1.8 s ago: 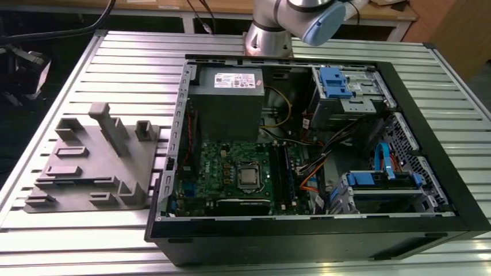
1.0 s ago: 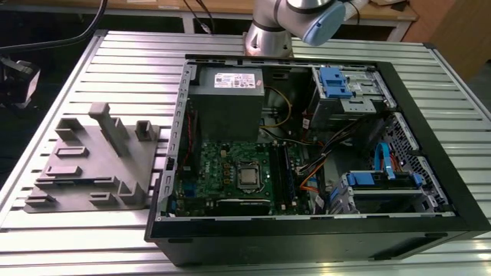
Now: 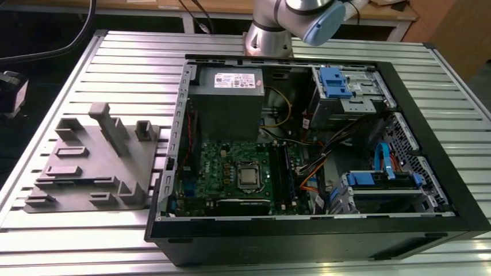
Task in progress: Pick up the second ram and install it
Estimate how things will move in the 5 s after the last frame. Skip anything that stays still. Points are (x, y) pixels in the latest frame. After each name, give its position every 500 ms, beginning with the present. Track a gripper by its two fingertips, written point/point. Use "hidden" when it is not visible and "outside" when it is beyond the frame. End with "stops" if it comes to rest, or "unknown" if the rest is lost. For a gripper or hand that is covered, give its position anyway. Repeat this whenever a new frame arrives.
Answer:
gripper: (23, 124)/(23, 124) (18, 128)/(18, 128) (13, 133)/(13, 133) (8, 137)/(8, 137) (10, 137)/(10, 137) (10, 137)/(10, 137) (14, 138)/(14, 138) (19, 138)/(19, 138) (26, 138)/(26, 138) (32, 139)/(32, 139) (36, 140)/(36, 140)

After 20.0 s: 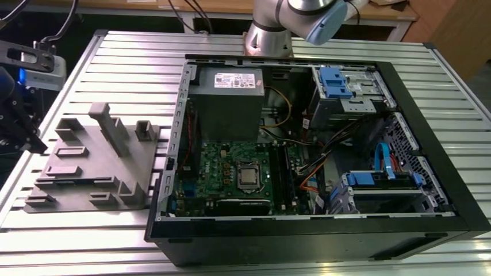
gripper: (42, 150)/(42, 150) (43, 151)/(43, 151) (44, 152)/(44, 152) (45, 153)/(45, 153) (46, 154)/(46, 154) (48, 156)/(48, 156) (49, 157)/(49, 157) (51, 159)/(51, 159) (53, 161)/(53, 161) stops

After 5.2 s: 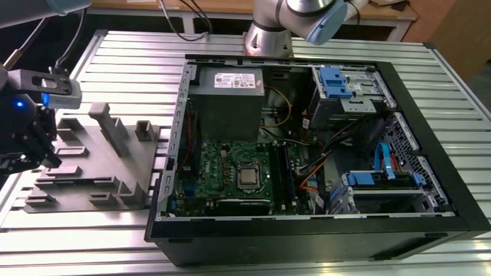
gripper: (57, 165)/(57, 165) (59, 167)/(59, 167) (61, 169)/(61, 169) (62, 171)/(62, 171) (64, 172)/(64, 172) (65, 173)/(65, 173) (65, 174)/(65, 174) (67, 175)/(67, 175) stops

